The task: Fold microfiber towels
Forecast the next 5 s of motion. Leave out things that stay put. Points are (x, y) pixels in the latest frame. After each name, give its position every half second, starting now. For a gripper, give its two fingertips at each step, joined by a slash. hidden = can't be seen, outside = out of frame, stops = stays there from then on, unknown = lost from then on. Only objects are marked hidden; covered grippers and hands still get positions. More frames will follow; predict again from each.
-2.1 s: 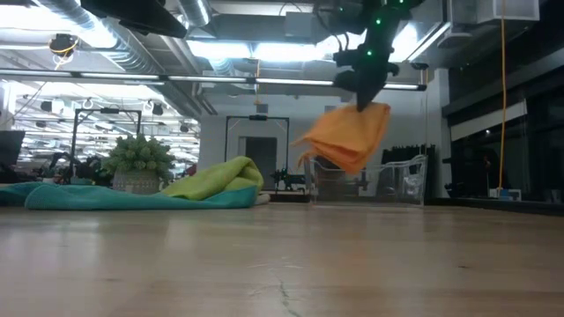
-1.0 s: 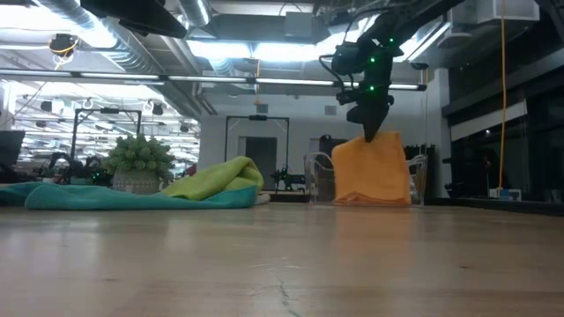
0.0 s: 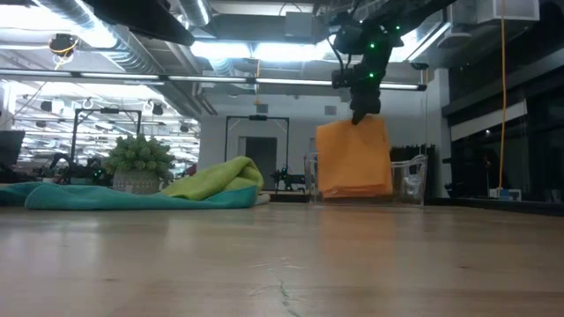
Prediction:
orange microfiber towel: (353, 158) (350, 158) (350, 159) (352, 166) (352, 170) (352, 174) (355, 179) (357, 185) (359, 190) (359, 193) (364, 194)
robot's right gripper: (351, 123)/(351, 123) (348, 123)/(348, 123) (351, 127)/(351, 127) (351, 132)/(351, 132) (355, 133)/(355, 133) (352, 149)/(352, 149) (350, 165)/(350, 165) (355, 182)/(355, 181) (355, 163)/(354, 161) (376, 181)/(376, 180) (381, 184)/(381, 182)

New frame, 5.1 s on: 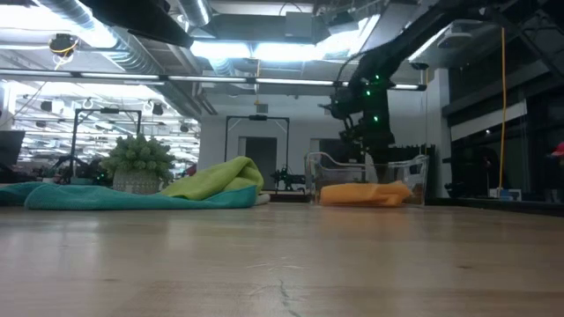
orange microfiber towel: (365, 194) (362, 194) (347, 194) (337, 194) stops
clear plastic bin: (367, 181) (361, 181) (344, 180) (333, 180) stops
robot's left gripper: (192, 44)/(188, 41) (192, 44)/(188, 41) (192, 45)/(188, 42) (192, 45)/(188, 42) (192, 45)/(188, 42) (191, 48)/(188, 45) (218, 83)/(221, 80) (206, 112)/(215, 109) (196, 164)/(205, 165) (179, 189)/(183, 195) (189, 187)/(192, 194)
robot's right gripper: (377, 179)/(377, 178) (337, 157)/(337, 160) (271, 142)/(271, 140) (302, 180)/(301, 180) (325, 197)/(325, 194) (334, 153)/(333, 153) (402, 108)/(399, 111) (441, 126)/(438, 129) (446, 139)/(444, 141) stops

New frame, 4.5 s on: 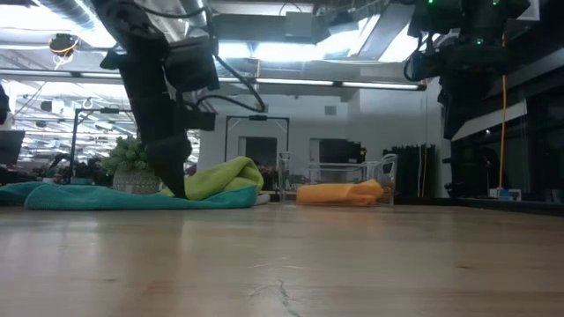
lime green microfiber towel: (220, 180) (220, 176) (219, 172) (222, 161) (236, 117) (238, 77) (247, 77) (286, 74) (269, 86) (277, 124) (292, 166)
robot's left gripper: (179, 190)/(182, 196) (188, 188)/(190, 195) (199, 181)/(200, 181) (228, 111)/(228, 111) (240, 14)/(240, 14) outside outside outside outside outside (263, 34)/(263, 34)
robot's right gripper: (447, 139)/(445, 141) (443, 138)/(442, 141) (435, 136)/(433, 138) (427, 133)/(426, 136) (393, 115)/(393, 120) (363, 71)/(359, 79) (343, 12)/(335, 22) (328, 32)/(321, 41) outside/(330, 3) (339, 20)/(330, 32) (362, 53)/(352, 65)

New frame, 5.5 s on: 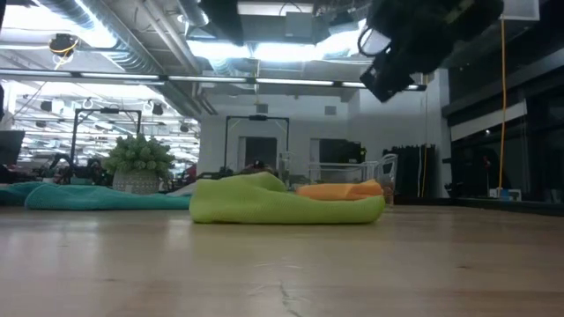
lime green microfiber towel: (279, 203) (279, 203) (279, 203) (277, 188) (274, 169) (299, 123) (311, 121) (455, 104) (395, 153) (307, 206) (307, 206)
robot's left gripper: (235, 43)/(239, 45) (210, 49)/(214, 52) (211, 49)/(215, 52) (213, 49)/(217, 51) (248, 45)/(255, 46) (288, 29)/(295, 29) (280, 39)/(286, 40) (276, 44)/(281, 45) (264, 49)/(269, 51) (233, 58)/(237, 61) (235, 88)/(237, 87)
robot's right gripper: (385, 85)/(373, 96) (398, 183)/(382, 182) (380, 212)/(364, 204) (357, 202)/(344, 194) (301, 106)/(301, 106) (305, 30)/(305, 30) (338, 20)/(338, 20) outside (338, 20)/(336, 22) (340, 32)/(334, 36) (444, 100)/(431, 101)

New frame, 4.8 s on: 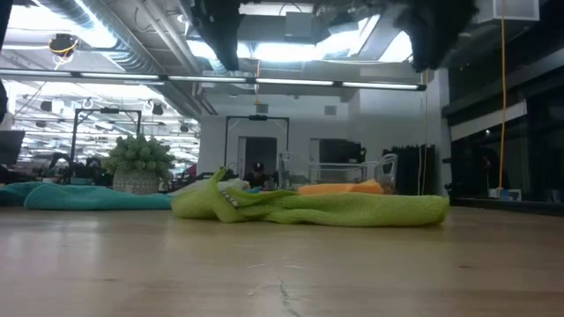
robot's left gripper: (231, 71)/(234, 71) (254, 117)/(257, 116) (236, 144)/(238, 144) (246, 140)/(249, 140) (248, 139)/(251, 139) stops
robot's right gripper: (433, 75)/(420, 77) (431, 148)/(420, 148) (441, 191)/(428, 186) (431, 187)/(415, 179) (440, 217)/(419, 203) (429, 215)/(413, 194) (419, 209)/(402, 188) (420, 211)/(401, 191) (439, 220)/(413, 198) (414, 205)/(398, 182) (406, 200)/(392, 178)

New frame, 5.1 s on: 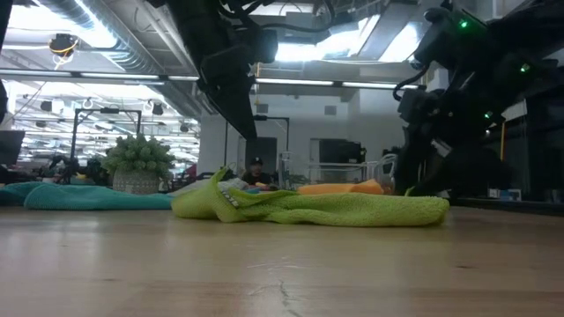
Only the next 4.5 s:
robot's left gripper: (251, 137)/(253, 137) (251, 137)/(254, 137) (294, 146)/(296, 140) (268, 160)/(266, 152) (250, 200)/(249, 200) (248, 210)/(248, 213) (247, 209)/(247, 210) (250, 195)/(250, 195) (249, 198)/(250, 199) (236, 201)/(236, 202)
robot's right gripper: (408, 203)/(393, 182) (402, 195)/(401, 193) (393, 186)/(393, 185) (391, 184)/(391, 184) (385, 180)/(385, 180) (386, 181)/(386, 181) (387, 182)/(387, 182) (388, 184)/(388, 184) stops

